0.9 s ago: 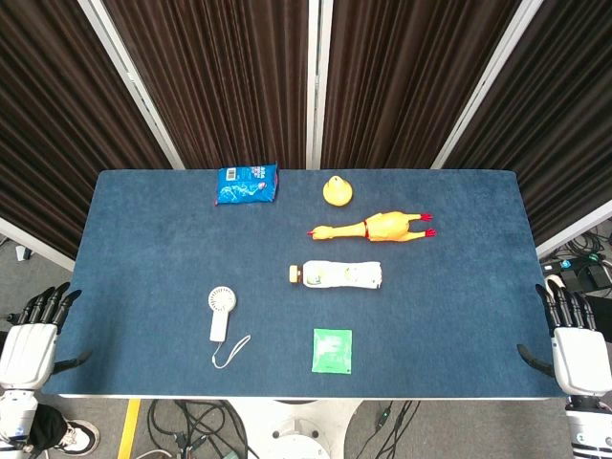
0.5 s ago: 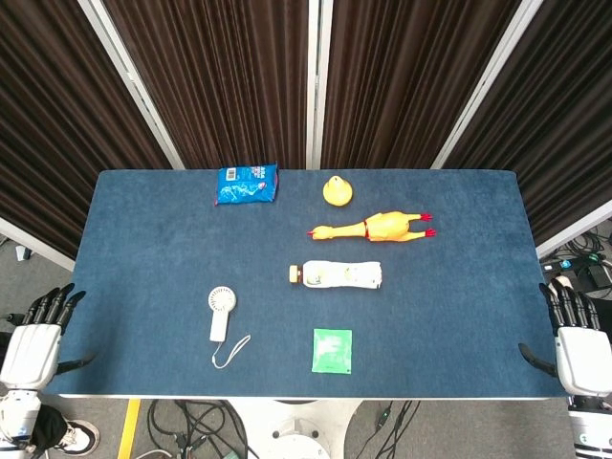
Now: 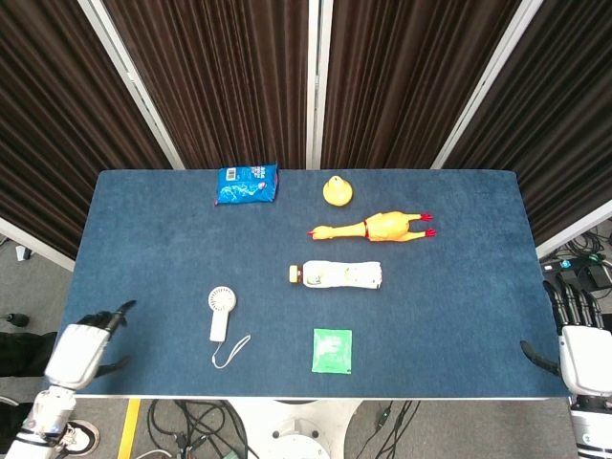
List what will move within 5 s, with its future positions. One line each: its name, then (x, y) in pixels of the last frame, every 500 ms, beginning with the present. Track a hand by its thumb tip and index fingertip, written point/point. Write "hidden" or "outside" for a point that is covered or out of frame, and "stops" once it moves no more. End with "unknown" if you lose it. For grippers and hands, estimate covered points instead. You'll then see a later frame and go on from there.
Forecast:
left robot hand: (129, 359)/(135, 302) (164, 349)/(180, 318) (175, 339)/(190, 310) (185, 336)/(202, 309) (195, 336)/(212, 310) (201, 336)/(218, 312) (202, 337)/(219, 313) (203, 338)/(220, 314) (204, 339)/(221, 315) (204, 339)/(222, 315) (200, 334)/(217, 308)
right robot hand: (522, 342)/(545, 282) (531, 338)/(557, 276) (531, 331)/(557, 270) (529, 328)/(555, 268) (528, 328)/(551, 269) (527, 330)/(549, 271) stops

